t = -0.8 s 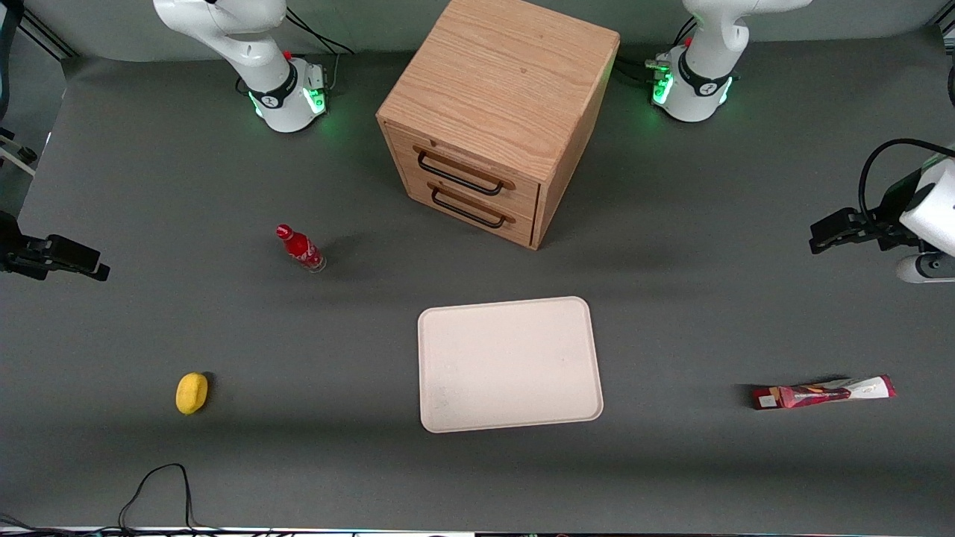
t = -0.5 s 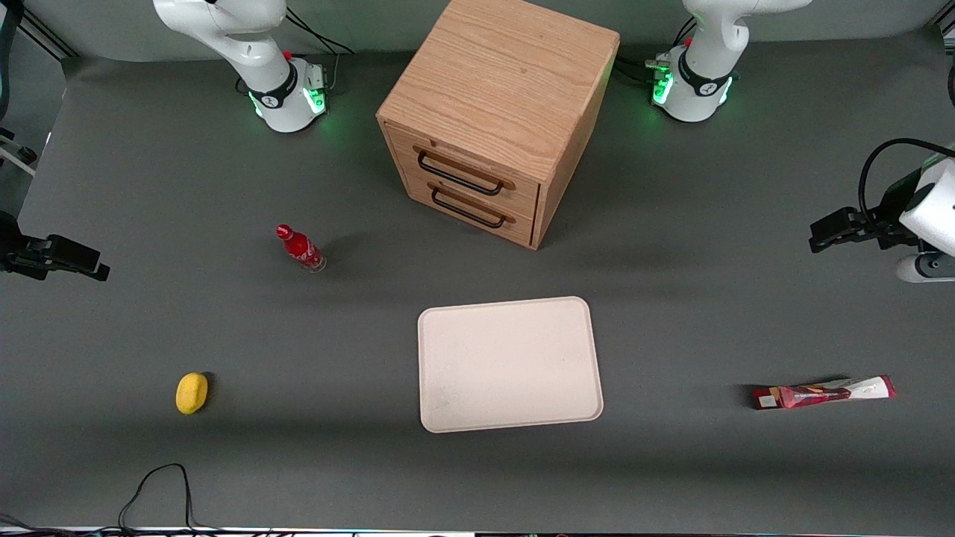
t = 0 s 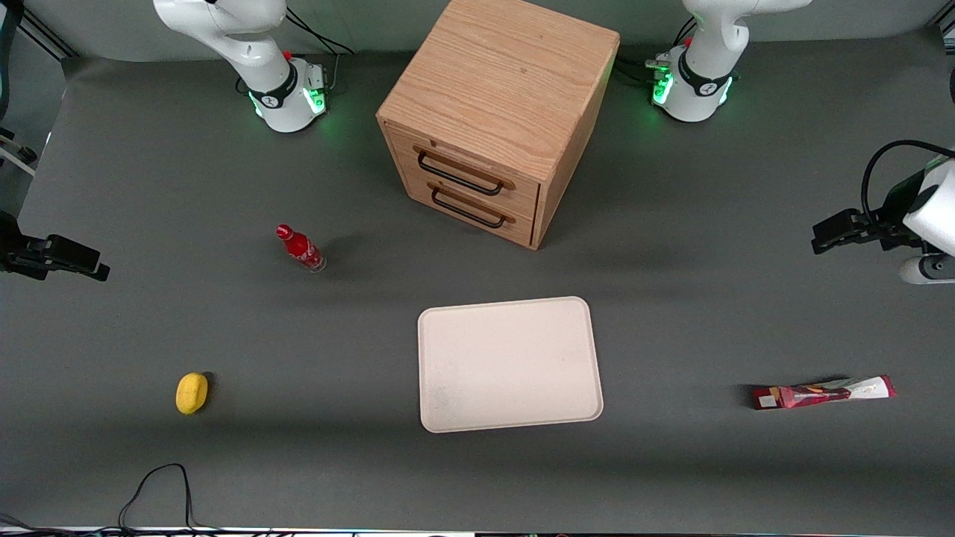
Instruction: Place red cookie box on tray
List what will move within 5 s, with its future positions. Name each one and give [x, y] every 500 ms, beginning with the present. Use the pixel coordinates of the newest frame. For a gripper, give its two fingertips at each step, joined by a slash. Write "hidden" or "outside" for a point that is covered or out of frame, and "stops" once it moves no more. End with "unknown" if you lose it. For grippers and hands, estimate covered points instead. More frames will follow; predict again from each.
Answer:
red cookie box: [822, 392] [822, 392] [822, 392] [822, 392] [822, 392] [822, 392] [822, 392] [835, 398] [848, 403] [878, 402] [916, 354]
gripper: [816, 248]/[879, 245] [873, 323]/[935, 315] [922, 379]/outside [943, 392]/outside [939, 397]/[930, 340] [869, 413]/[863, 363] [843, 415]/[835, 369] [838, 407]/[833, 380] [841, 399]/[841, 397] [903, 402]/[903, 400] outside

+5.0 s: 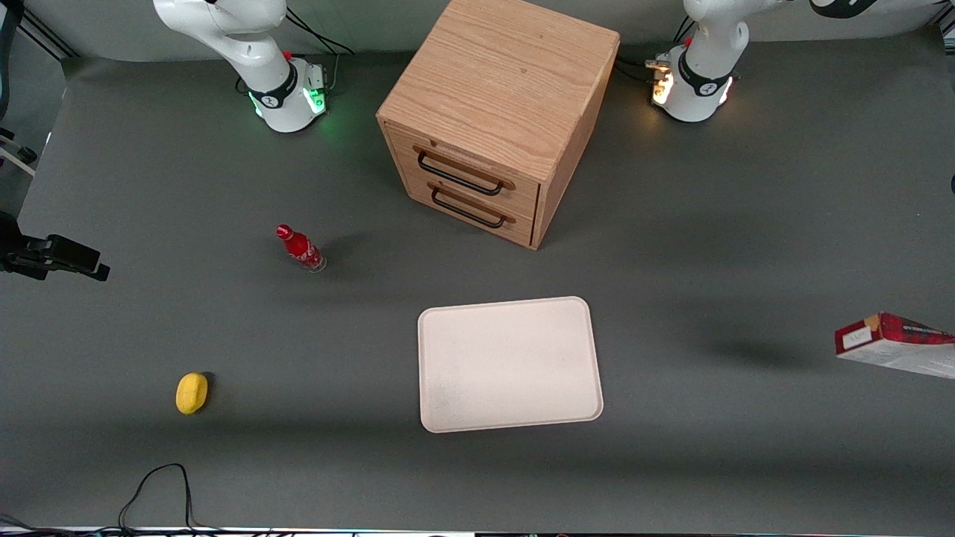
red cookie box: [919, 349] [802, 329] [673, 302] [589, 283] [577, 327] [575, 351] [576, 359] stops
gripper: outside [816, 331]/[817, 330] [671, 301]/[672, 300] [588, 277]/[590, 276] [574, 328]/[576, 328] [575, 356]/[576, 356] [573, 358]/[575, 358] [566, 355]/[602, 351] [612, 297]/[670, 286] [719, 266]/[780, 259] [749, 252]/[808, 247]

